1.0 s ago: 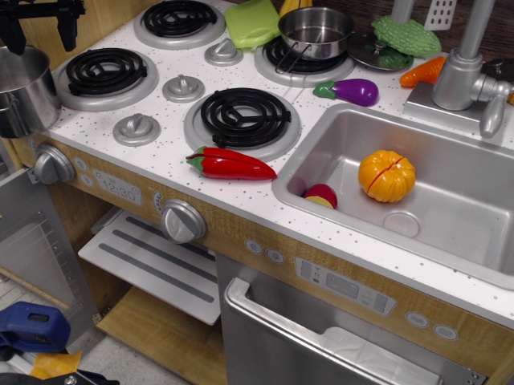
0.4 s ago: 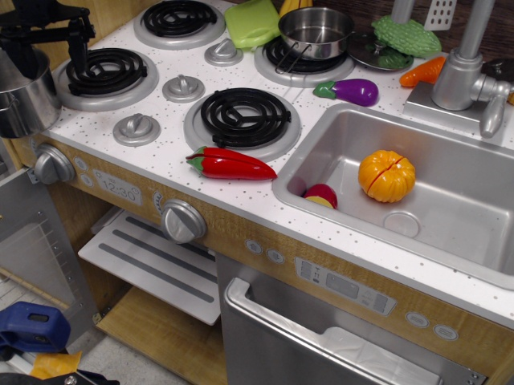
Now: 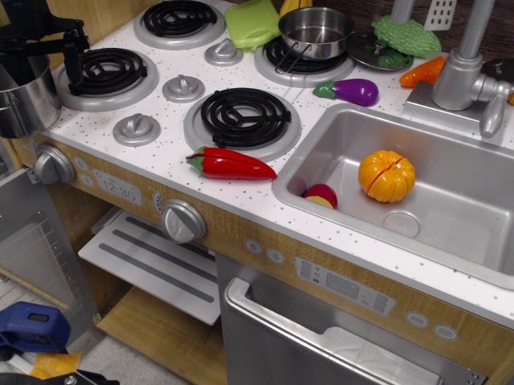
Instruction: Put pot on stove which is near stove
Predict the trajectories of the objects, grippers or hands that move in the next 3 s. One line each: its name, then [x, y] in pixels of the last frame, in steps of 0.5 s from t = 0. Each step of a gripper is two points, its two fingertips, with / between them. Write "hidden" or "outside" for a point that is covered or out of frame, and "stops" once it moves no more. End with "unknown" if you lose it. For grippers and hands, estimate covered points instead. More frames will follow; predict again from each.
stainless steel pot: [19, 91] [20, 93] [21, 96] [20, 76] [34, 43] [63, 45] [82, 40]
black robot gripper: [27, 90]/[76, 85] [41, 95]/[64, 94] [47, 96]/[56, 96] [46, 75]/[55, 75] [62, 43]/[71, 43] [91, 45]/[101, 45] [110, 41]/[120, 41]

